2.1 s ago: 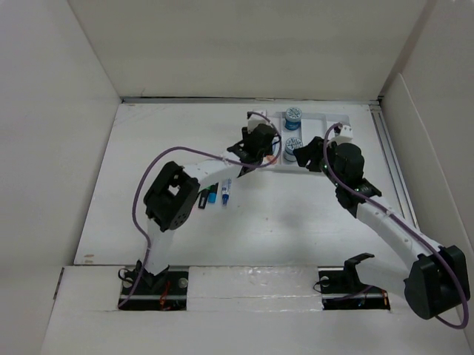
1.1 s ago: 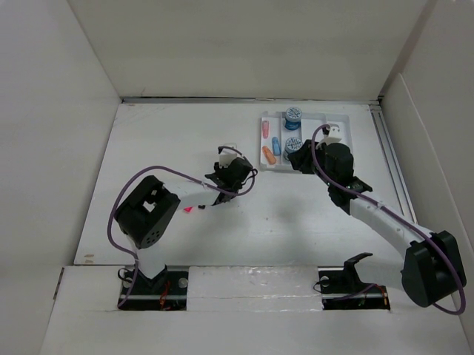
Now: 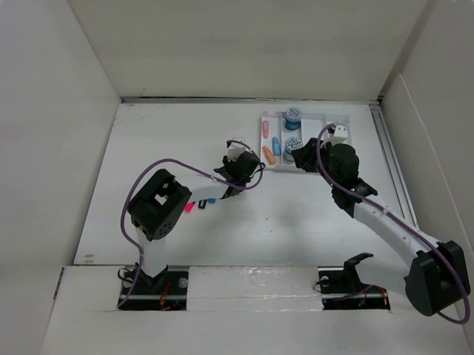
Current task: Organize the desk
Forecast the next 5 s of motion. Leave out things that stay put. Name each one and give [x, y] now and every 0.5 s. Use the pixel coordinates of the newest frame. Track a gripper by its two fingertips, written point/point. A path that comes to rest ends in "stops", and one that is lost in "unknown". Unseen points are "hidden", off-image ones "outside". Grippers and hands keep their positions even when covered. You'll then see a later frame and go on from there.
clear bottle with blue cap: hidden hidden [259, 175] [304, 143] [318, 146] hidden [313, 154] [311, 154] [311, 154] [310, 153] [309, 147]
robot's left gripper: [235, 173]/[242, 173] [236, 176]/[244, 175] [257, 173]/[264, 173] [309, 141]/[316, 140] [316, 146]/[325, 143] [311, 145]/[321, 143] [264, 113]/[271, 114] [229, 171]/[237, 171] [229, 175]/[237, 176] stops
robot's right gripper: [291, 151]/[299, 152] [292, 151]/[299, 152] [299, 147]/[307, 147] [315, 145]/[323, 146] [316, 146]/[324, 147] [320, 147]/[320, 147] [316, 149]/[316, 149] [308, 156]/[320, 161] [307, 145]/[317, 151] [307, 156]/[314, 160] [308, 148]/[314, 151]

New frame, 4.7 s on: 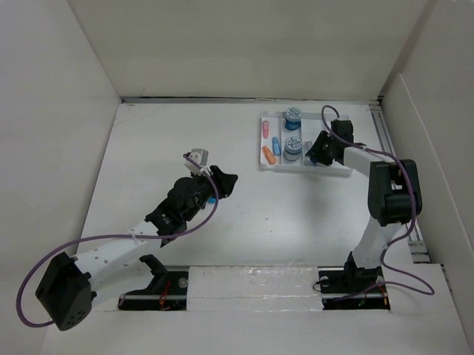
clear bottle with blue cap: [310, 152] [309, 143] [307, 143] [306, 143] [306, 143] [306, 143] [306, 143] [306, 143] [306, 143] hidden hidden
blue highlighter: [213, 190] [213, 190] [213, 190] [213, 190] [215, 189] [224, 186] [293, 149] [333, 140] [343, 150] [342, 153] [341, 155]
robot's left gripper: [228, 174]/[236, 175] [228, 175]/[237, 176] [217, 173]/[219, 173] [171, 178]/[179, 173] [177, 181]/[186, 175] [177, 181]/[186, 175] [183, 179]/[192, 175] [198, 180]/[208, 176] [199, 179]/[210, 176] [207, 182]/[216, 180] [197, 189]/[207, 186]
robot's right gripper: [307, 155]/[313, 158] [306, 139]/[318, 146] [298, 123]/[298, 123] [204, 188]/[221, 182] [211, 191]/[220, 188] [216, 187]/[222, 185] [273, 144]/[278, 145] [342, 147]/[346, 150] [340, 144]/[349, 150] [297, 143]/[297, 143] [254, 164]/[260, 163]

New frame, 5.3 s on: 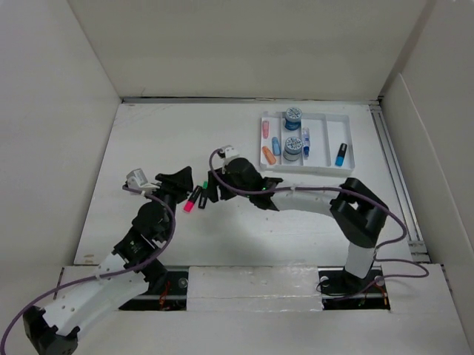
green highlighter: [204, 195] hidden hidden hidden [337, 147] stops
pink highlighter: [193, 199] [193, 199] [193, 199] [193, 199] [193, 199] [193, 199] [193, 199] [193, 199] [193, 199] [202, 198] [230, 190]
robot's left gripper: [180, 172]/[189, 167] [171, 180]/[180, 175] [169, 180]/[178, 176] [174, 181]/[183, 176] [176, 181]/[185, 176] [177, 181]/[187, 176] [175, 181]/[185, 176] [168, 181]/[176, 176] stops
robot's right gripper: [205, 191]/[219, 186] [202, 197]/[215, 193] [213, 192]/[218, 191] [300, 133]/[305, 135] [333, 141]/[338, 144] [336, 132]/[339, 133] [237, 163]/[241, 162] [203, 204]/[216, 198] [188, 199]/[202, 192] [198, 194]/[205, 191] [213, 193]/[221, 190]

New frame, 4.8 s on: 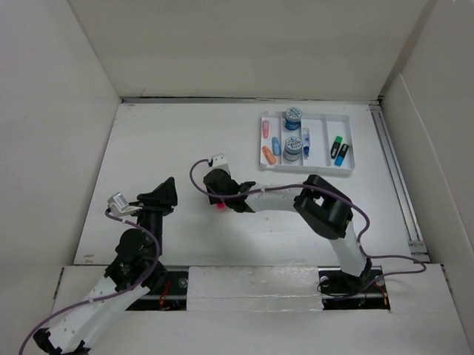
clear bottle with blue cap: [306, 143] [306, 143] [317, 141] [318, 141] [317, 141] [311, 141] stops
pink highlighter: [220, 195] [252, 178] [291, 191] [297, 193] [295, 192] [282, 187] [298, 161] [333, 135] [341, 128] [334, 134] [333, 135]
robot's left gripper: [163, 182]/[171, 177] [169, 182]/[177, 177] [178, 182]/[187, 177] [179, 181]/[188, 176] [180, 181]/[189, 176] [179, 181]/[188, 176] [180, 181]/[190, 176] [181, 181]/[191, 177] [181, 181]/[191, 177] [186, 184]/[201, 178] [198, 181]/[216, 176]
robot's right gripper: [212, 194]/[221, 191] [242, 179]/[247, 178] [316, 135]/[316, 135] [290, 175]/[302, 179] [283, 191]/[297, 194] [277, 189]/[281, 190] [286, 173]/[292, 174] [330, 136]/[334, 138] [338, 126]/[342, 129] [336, 127]/[340, 129] [278, 156]/[281, 154]

